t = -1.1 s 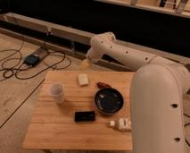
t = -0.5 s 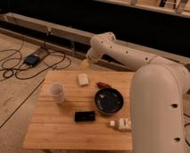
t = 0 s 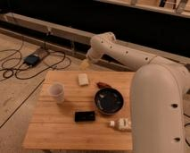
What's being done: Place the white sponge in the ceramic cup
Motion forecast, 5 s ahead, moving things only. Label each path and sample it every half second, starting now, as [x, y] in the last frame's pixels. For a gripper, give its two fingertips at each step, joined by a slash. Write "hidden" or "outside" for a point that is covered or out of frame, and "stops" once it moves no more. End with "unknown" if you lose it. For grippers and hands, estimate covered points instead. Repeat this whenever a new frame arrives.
white sponge: [83, 79] [83, 79] [83, 79] [83, 79] [83, 79] [83, 79] [83, 79] [84, 79] [84, 79] [82, 74] [78, 69]
robot's right gripper: [82, 71]/[94, 61] [82, 71]/[94, 61] [82, 71]/[94, 61] [76, 73]/[88, 63] [74, 77]/[86, 68] [74, 79]/[87, 72] [76, 80]/[88, 74] [76, 81]/[89, 75] [79, 80]/[86, 77] [81, 76]/[82, 76] [78, 68]/[78, 67]

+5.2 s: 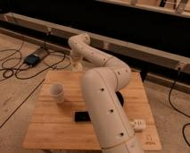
white sponge: [77, 66] [71, 68] [65, 73] [60, 77] [56, 82] [55, 85] [55, 87] [55, 88] stops
robot's right gripper: [75, 65]/[76, 64] [68, 64]/[68, 64] [62, 67]/[63, 67] [55, 71]/[56, 70] [50, 75]/[50, 74] [50, 77]/[51, 76] [49, 79]/[50, 79] [47, 85]/[53, 77] [44, 90]/[55, 74] [43, 91]/[54, 75] [45, 86]/[57, 71]

